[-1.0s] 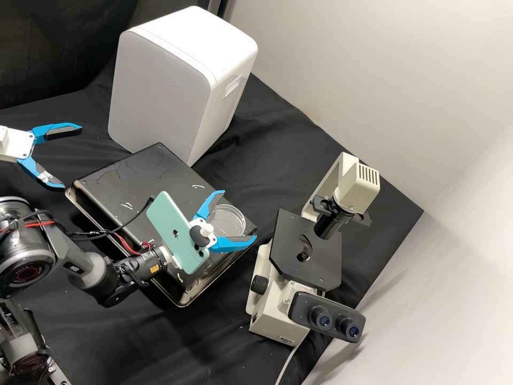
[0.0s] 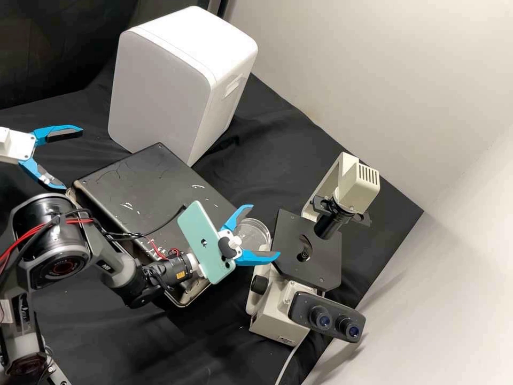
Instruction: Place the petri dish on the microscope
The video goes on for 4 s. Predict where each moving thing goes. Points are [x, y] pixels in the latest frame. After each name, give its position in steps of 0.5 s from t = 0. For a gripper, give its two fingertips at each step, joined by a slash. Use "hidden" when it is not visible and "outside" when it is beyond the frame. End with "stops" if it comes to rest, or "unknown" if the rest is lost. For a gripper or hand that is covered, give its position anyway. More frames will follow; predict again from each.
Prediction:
clear petri dish: [251, 236] [269, 244] [275, 247] [281, 242] [288, 242] [294, 245] [300, 251] stops
right gripper: [253, 206]/[281, 253] [272, 214]/[299, 263] [278, 216]/[304, 265] [283, 211]/[310, 257] [290, 212]/[316, 256] [297, 216]/[322, 260] [302, 221]/[327, 266] [301, 219]/[328, 269] [297, 217]/[328, 275]

